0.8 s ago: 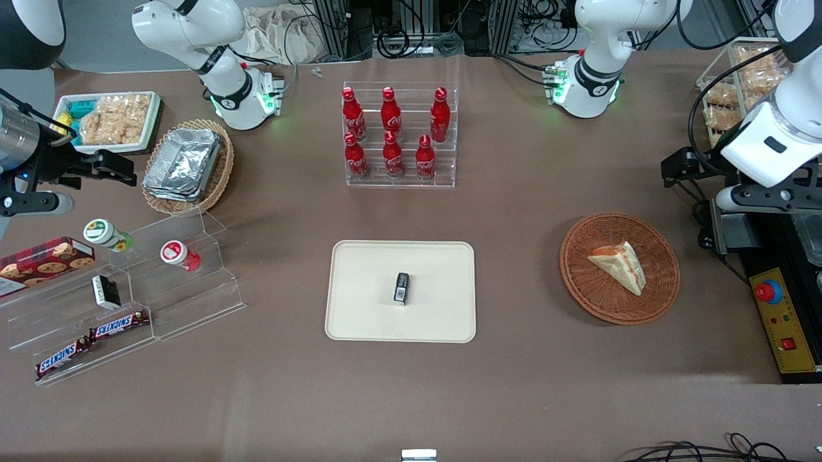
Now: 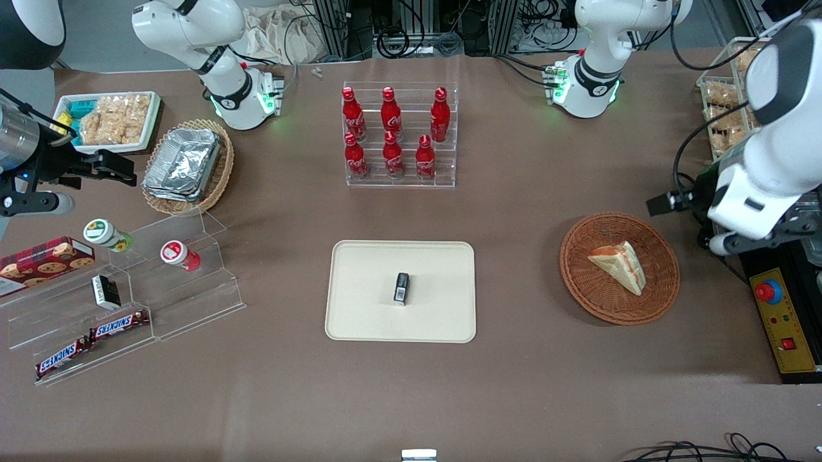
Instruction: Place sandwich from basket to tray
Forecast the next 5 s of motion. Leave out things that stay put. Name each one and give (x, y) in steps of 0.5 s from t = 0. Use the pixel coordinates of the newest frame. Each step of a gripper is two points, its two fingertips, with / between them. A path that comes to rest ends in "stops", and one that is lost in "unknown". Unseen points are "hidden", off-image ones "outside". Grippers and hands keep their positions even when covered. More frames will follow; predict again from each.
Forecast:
wrapped triangular sandwich: (620, 266) (620, 266) (620, 266) (623, 268) (626, 253) (581, 260) (521, 275) (461, 291) (452, 295) stops
gripper: (653, 220)/(700, 208) (621, 262)/(653, 241) (613, 270)/(638, 250) (612, 269)/(624, 258) (628, 249)/(636, 245) (553, 235)/(562, 236) (458, 254)/(466, 256) (447, 282)/(454, 283) (441, 286)/(466, 288) (494, 249)/(537, 245) (582, 220)/(631, 215)

